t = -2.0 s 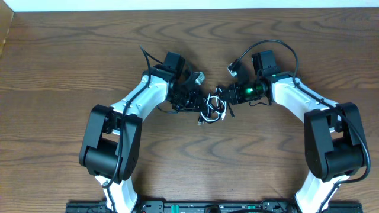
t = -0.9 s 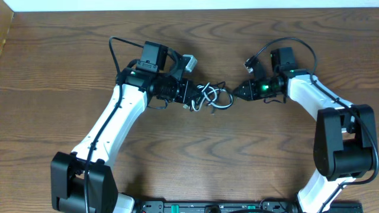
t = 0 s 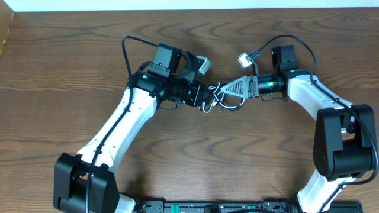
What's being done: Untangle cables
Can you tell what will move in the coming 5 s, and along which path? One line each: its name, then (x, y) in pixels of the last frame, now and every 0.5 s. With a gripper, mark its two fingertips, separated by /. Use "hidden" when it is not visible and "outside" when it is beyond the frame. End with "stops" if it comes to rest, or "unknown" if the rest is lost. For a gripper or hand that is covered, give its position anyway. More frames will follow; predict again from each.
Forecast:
white cable: (219, 98) (221, 97) (220, 98) (217, 102) (217, 101) (217, 99) (216, 99) (216, 99) (213, 100) (210, 101) (208, 101)
black cable: (223, 99) (224, 97) (223, 99) (219, 103) (219, 102) (219, 100) (217, 100) (217, 100) (213, 102) (209, 104) (207, 104)
robot's right gripper: (222, 89)/(221, 89) (215, 89)/(216, 89) (216, 91)/(216, 91) (221, 89)/(222, 90) (222, 89)/(222, 90) (216, 90)/(217, 92) (213, 87)/(214, 88) (213, 86)/(214, 88) (211, 88)/(213, 90) (211, 91)/(213, 93) (211, 90)/(213, 93)

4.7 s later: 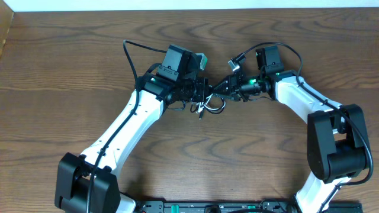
black cable: (208, 105) (207, 104) (206, 103) (205, 102) (209, 102) (211, 104) (206, 105) (206, 105) (205, 106) (209, 103) (214, 100)
robot's left gripper: (210, 90)/(211, 90) (210, 90)/(211, 90) (210, 89)/(211, 89) (211, 89)/(211, 89) (207, 97)/(208, 98) (203, 98)/(204, 99) (204, 94)/(205, 95) (205, 93)/(206, 93) (205, 92)/(206, 92) (204, 94)/(205, 95) (203, 98)/(204, 98)
robot's right gripper: (211, 91)/(213, 93) (211, 89)/(212, 92) (210, 87)/(211, 89) (205, 86)/(205, 86) (213, 84)/(213, 84) (232, 78)/(232, 78) (223, 88)/(226, 91) (208, 92)/(210, 95) (202, 92)/(204, 96) (206, 91)/(206, 91) (226, 83)/(226, 83)

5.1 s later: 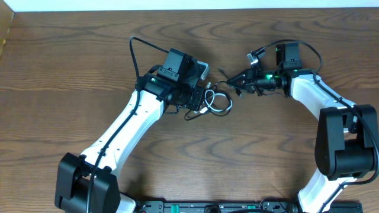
white cable: (214, 101) (204, 107) (209, 99) (214, 90) (213, 94) (211, 98) (211, 98) (220, 97) (226, 96) (228, 95) (224, 106)
black cable: (215, 99) (208, 110) (211, 102) (216, 96) (214, 100) (213, 105) (212, 106) (216, 108) (219, 108) (221, 105) (223, 109)
robot's left gripper: (203, 98)/(204, 98) (202, 97)/(203, 98) (206, 87)/(207, 88) (214, 80)/(215, 80) (215, 90)/(215, 90) (210, 88)/(210, 88) (212, 87)/(213, 87) (221, 92)/(222, 91) (219, 96)/(220, 96) (219, 97)/(220, 97) (210, 95)/(223, 99)
robot's right gripper: (228, 82)/(228, 82) (245, 85)/(251, 87) (230, 86)/(236, 85) (220, 90)/(224, 88) (239, 90)/(239, 90) (226, 91)/(234, 89) (218, 94)/(221, 90) (220, 92)/(220, 92) (238, 88)/(238, 88) (241, 88)/(241, 88) (239, 88)/(246, 87)

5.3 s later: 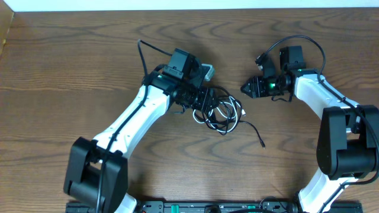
white cable: (221, 114) (221, 114) (222, 119) (216, 96) (205, 88) (195, 102) stops
black cable: (224, 113) (224, 113) (222, 115) (216, 95) (205, 87) (194, 99) stops
robot's left gripper: (206, 101)/(219, 105) (202, 105)/(216, 107) (208, 116)/(209, 116) (207, 83)/(208, 83) (193, 72)/(197, 72) (190, 73)/(196, 74) (188, 84)/(196, 85) (182, 86)/(191, 87) (184, 91)/(189, 91) (185, 92)/(189, 92) (187, 91)/(188, 91)
robot's right gripper: (243, 89)/(254, 89) (248, 90)/(263, 89) stops

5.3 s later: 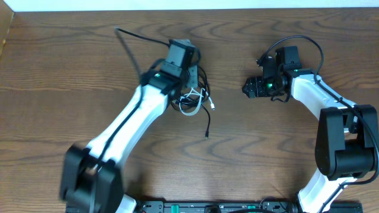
white cable: (194, 99) (198, 71) (174, 68) (177, 66) (205, 63) (204, 64) (207, 88) (208, 95) (210, 92) (213, 89) (215, 87)
black cable: (194, 96) (200, 83) (179, 93) (181, 93) (216, 92) (212, 98) (215, 96) (215, 96) stops
robot's left gripper: (188, 68)/(189, 68) (183, 16)/(184, 16) (166, 6)/(167, 6) (176, 8)/(177, 8) (202, 15)/(203, 15) (212, 20)/(213, 21) (201, 14)/(202, 15) (181, 23)/(182, 24) (190, 65)/(201, 66) (200, 85)/(214, 91) (197, 80)/(212, 87)
robot's right gripper: (243, 89)/(261, 89) (243, 89)/(261, 88) (243, 89)/(261, 88) (224, 90)/(232, 83) (221, 77)/(225, 75) (194, 82)/(208, 85) (205, 84)/(227, 84) (205, 85)/(226, 81) (205, 82)/(222, 80) (207, 80)/(223, 80) (216, 76)/(229, 78)

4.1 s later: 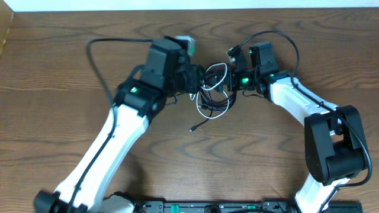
white cable: (211, 91) (213, 89) (215, 87) (218, 85) (219, 83) (220, 81) (216, 76) (208, 79) (198, 62) (186, 60) (158, 81)
black cable: (216, 95) (217, 94) (217, 94) (217, 93) (217, 93) (217, 93) (217, 92) (216, 91) (217, 91) (202, 102) (163, 126)
robot's left gripper: (193, 70)/(207, 72) (200, 86)/(214, 93) (196, 76)/(212, 82) (202, 74)/(218, 79) (213, 75)/(224, 78) (218, 75)/(218, 75) (209, 63)/(209, 63) (209, 59)/(210, 59) (194, 15)/(195, 15) (174, 6)/(175, 6) (166, 4)/(167, 4)
robot's right gripper: (206, 81)/(223, 80) (208, 79)/(223, 80) (215, 76)/(228, 79) (217, 74)/(226, 77) (220, 72)/(227, 76) (220, 73)/(227, 77) (219, 82)/(235, 83) (216, 90)/(235, 84) (227, 81)/(246, 77) (220, 85)/(242, 78) (204, 93)/(221, 85)

